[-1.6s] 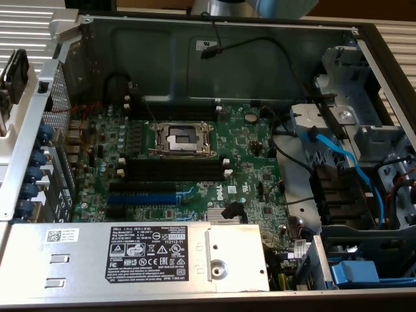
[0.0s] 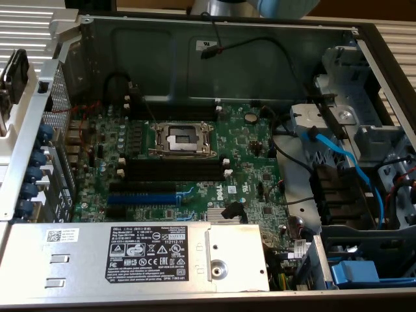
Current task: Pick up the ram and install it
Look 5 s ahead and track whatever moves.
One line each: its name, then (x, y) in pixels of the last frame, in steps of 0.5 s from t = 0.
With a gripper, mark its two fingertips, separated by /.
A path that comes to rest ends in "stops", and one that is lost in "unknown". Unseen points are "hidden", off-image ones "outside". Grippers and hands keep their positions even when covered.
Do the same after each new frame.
green RAM stick: hidden hidden hidden hidden (3, 12) (5, 10) (11, 8) (18, 6) (27, 4) (39, 3) (55, 3)

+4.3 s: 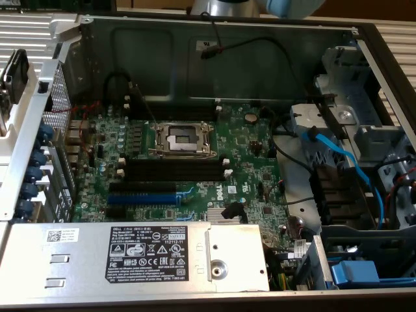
green RAM stick: (32, 3) (49, 3) (65, 3) (81, 3) (100, 3) (120, 4) (141, 5) (153, 7) (157, 10) (160, 13) (163, 17)
gripper: outside outside outside outside outside outside outside/(145, 0) (156, 2)/(156, 3) (158, 7)/(158, 9) (161, 8)/(161, 9) (163, 10)/(163, 12)

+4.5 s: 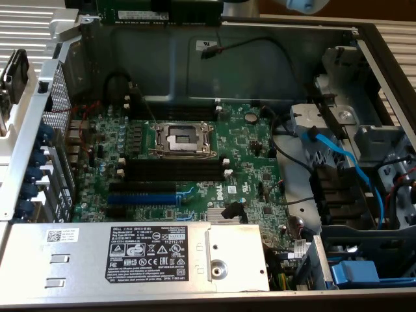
green RAM stick: (160, 13) (163, 17) (167, 22) (171, 27) (175, 34) (176, 35) (175, 35) (171, 36) (167, 37) stops
gripper: (161, 8)/(161, 9) (163, 10)/(163, 12) (167, 16)/(167, 18) (172, 23)/(172, 24) (176, 30)/(176, 31) (176, 31)/(176, 32) (176, 31)/(176, 32) (175, 31)/(175, 32) (168, 32)/(168, 33) (166, 35)/(166, 36) (166, 35)/(166, 37)

